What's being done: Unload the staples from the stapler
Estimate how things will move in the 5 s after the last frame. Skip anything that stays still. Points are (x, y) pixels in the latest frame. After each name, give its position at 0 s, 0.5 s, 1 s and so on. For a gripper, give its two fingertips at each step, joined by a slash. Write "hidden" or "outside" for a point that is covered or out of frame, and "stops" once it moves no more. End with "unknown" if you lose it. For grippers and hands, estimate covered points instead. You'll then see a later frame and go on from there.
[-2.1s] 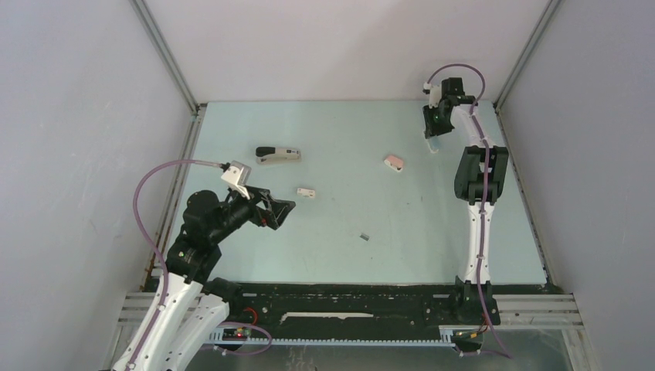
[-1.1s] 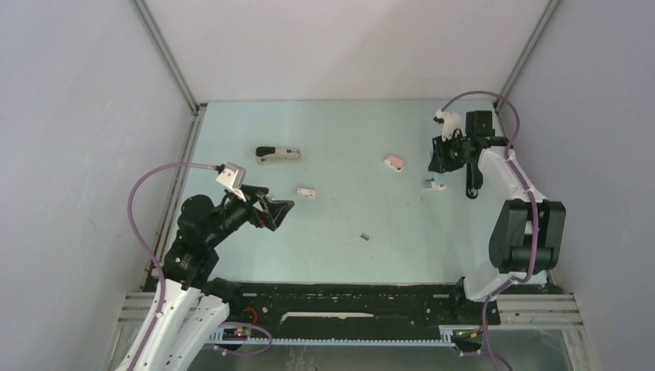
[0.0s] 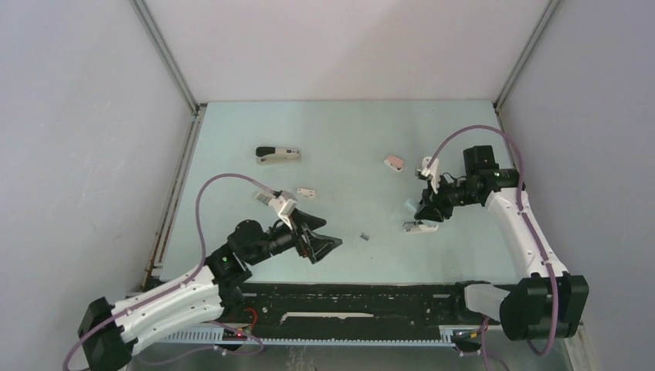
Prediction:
light blue stapler: (420, 217) (405, 229) (401, 230) (398, 231) (397, 231) (397, 231) (395, 227) (392, 222) (388, 212) (385, 203) (385, 200)
robot's left gripper: (326, 222)/(341, 239) (345, 220)/(356, 250) (378, 218)/(383, 246) (388, 220)/(391, 239) (391, 220)/(394, 236) (393, 224)/(396, 234) (392, 212)/(395, 221) (381, 212)/(384, 221) (372, 203)/(375, 211) (369, 195)/(372, 204) (368, 192)/(371, 201)
robot's right gripper: (415, 215)/(417, 208) (403, 232)/(401, 223) (399, 233)/(397, 225) (398, 232)/(396, 224) (398, 233)/(396, 225) (399, 233)/(397, 225) (400, 233)/(398, 210) (411, 219)/(417, 190) (404, 227)/(406, 200) (391, 232)/(387, 208) (389, 222)/(386, 208)

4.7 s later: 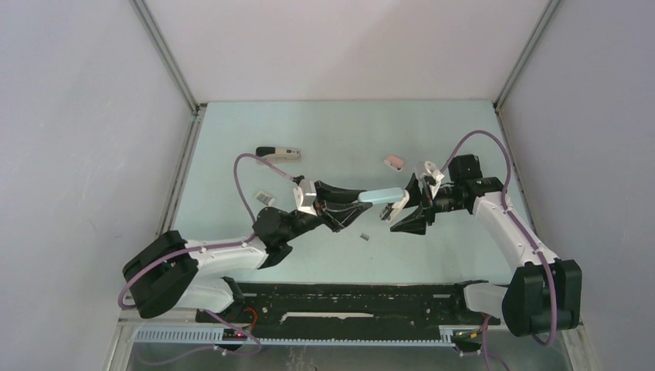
robot's left gripper: (367, 192)/(371, 201) (368, 193)/(372, 202) (367, 196)/(370, 203) (367, 198)/(369, 204) (364, 201)/(367, 206) (366, 201)/(368, 205) (352, 198)/(360, 211) (323, 192)/(336, 209) (346, 192)/(353, 207) (371, 207)/(380, 221) (380, 210)/(385, 219)
robot's right gripper: (390, 228)/(387, 209) (387, 218)/(386, 210) (391, 217)/(392, 209) (399, 214)/(400, 206) (400, 214)/(401, 206) (392, 212)/(393, 205) (387, 214)/(387, 208) (390, 213)/(390, 207) (385, 215)/(383, 210) stops

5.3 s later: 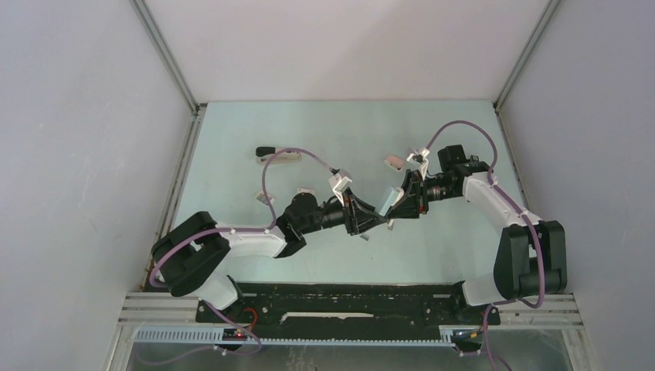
light blue stapler: (389, 203) (381, 204) (363, 202) (329, 195) (296, 188) (278, 184) hidden hidden (228, 187) stops
robot's left gripper: (383, 214)/(386, 219) (376, 214)/(378, 218) (361, 213)/(363, 217) (336, 209)/(340, 213) (296, 197)/(302, 199) (260, 198)/(266, 195) (236, 186)/(240, 180) (231, 191)/(234, 185) (228, 200)/(238, 181) (219, 190)/(230, 165) (224, 182)/(235, 158)
robot's right gripper: (385, 215)/(384, 210) (385, 218)/(382, 211) (388, 224)/(384, 208) (391, 226)/(388, 207) (393, 225)/(391, 205) (393, 224)/(393, 204) (393, 224)/(393, 204) (394, 223)/(393, 203) (395, 222)/(394, 202) (397, 220)/(398, 199) (400, 218)/(401, 197)

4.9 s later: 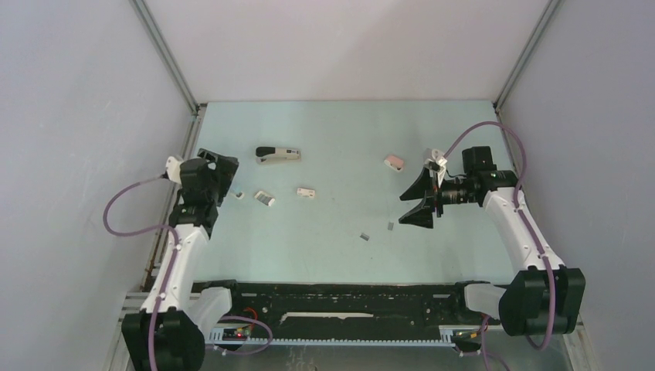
small pink stapler: (394, 163) (394, 163) (394, 163) (394, 163) (394, 163) (394, 163) (393, 164) (385, 166) (375, 178) (366, 181) (364, 182)
robot's left gripper: (223, 185)/(234, 160) (253, 158)/(266, 145) (289, 172)/(309, 179) (285, 178)/(307, 186) (284, 179)/(306, 187) (284, 179)/(306, 187) (284, 179)/(306, 187) (284, 179)/(306, 187) (295, 174)/(314, 183) (324, 183)/(335, 188) (348, 181)/(355, 185)
robot's right gripper: (400, 219)/(401, 197) (405, 215)/(407, 194) (407, 199)/(418, 177) (393, 153)/(409, 140) (392, 163)/(406, 153) (392, 168)/(402, 161) (396, 163)/(398, 163) (392, 166)/(394, 165) (381, 177)/(382, 176) (373, 182)/(373, 181) (369, 183)/(368, 183)

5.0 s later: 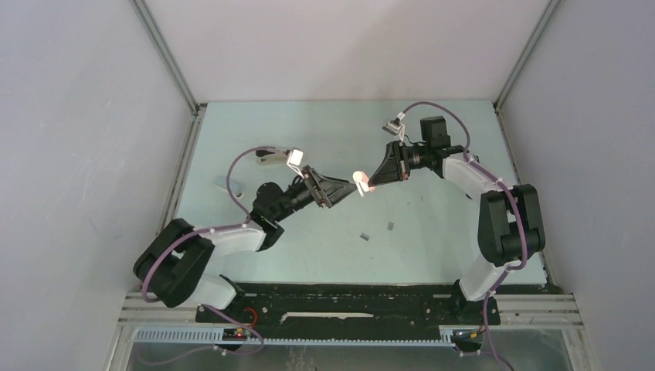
small pink stapler: (363, 182) (364, 182) (365, 182) (362, 184) (362, 186) (368, 190) (370, 189) (371, 186) (370, 187) (359, 206) (357, 212)
robot's left gripper: (349, 182)/(356, 185) (362, 185)/(364, 186) (364, 186)/(364, 186) (360, 187)/(361, 188) (338, 190)/(338, 190) (335, 198)/(343, 206) (357, 198)/(363, 216) (373, 193)/(375, 205) (368, 196)/(369, 200) (349, 213)/(351, 218) (344, 217)/(346, 222)
robot's right gripper: (368, 183)/(368, 183) (368, 183)/(368, 183) (369, 184)/(367, 184) (365, 186)/(365, 185) (374, 191)/(375, 189) (377, 198)/(377, 195) (374, 194)/(373, 192) (374, 191)/(373, 189) (373, 192)/(372, 190) (370, 212)/(369, 209) (371, 219)/(370, 215)

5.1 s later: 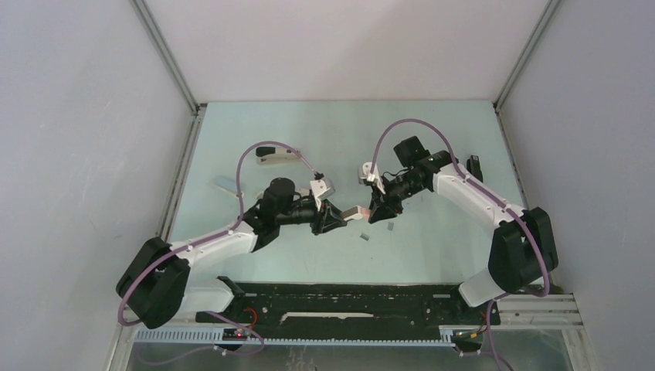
small pink stapler: (357, 213) (358, 214) (359, 215) (353, 218) hidden hidden hidden hidden (253, 225) stops
robot's left gripper: (343, 216)/(345, 221) (342, 216)/(345, 222) (356, 224)/(358, 229) (324, 208)/(340, 223) (220, 190)/(245, 201) (224, 199)/(253, 209) (224, 199)/(254, 209) (225, 198)/(255, 209) (230, 193)/(259, 207) (260, 163)/(289, 173) (265, 160)/(289, 163)
robot's right gripper: (370, 218)/(370, 214) (371, 219)/(370, 215) (365, 219)/(365, 215) (364, 218)/(364, 215) (291, 224)/(291, 220) (262, 230)/(263, 226) (257, 228)/(259, 222) (258, 235)/(262, 214) (306, 215)/(311, 184) (397, 182)/(414, 160) (427, 183)/(447, 169)

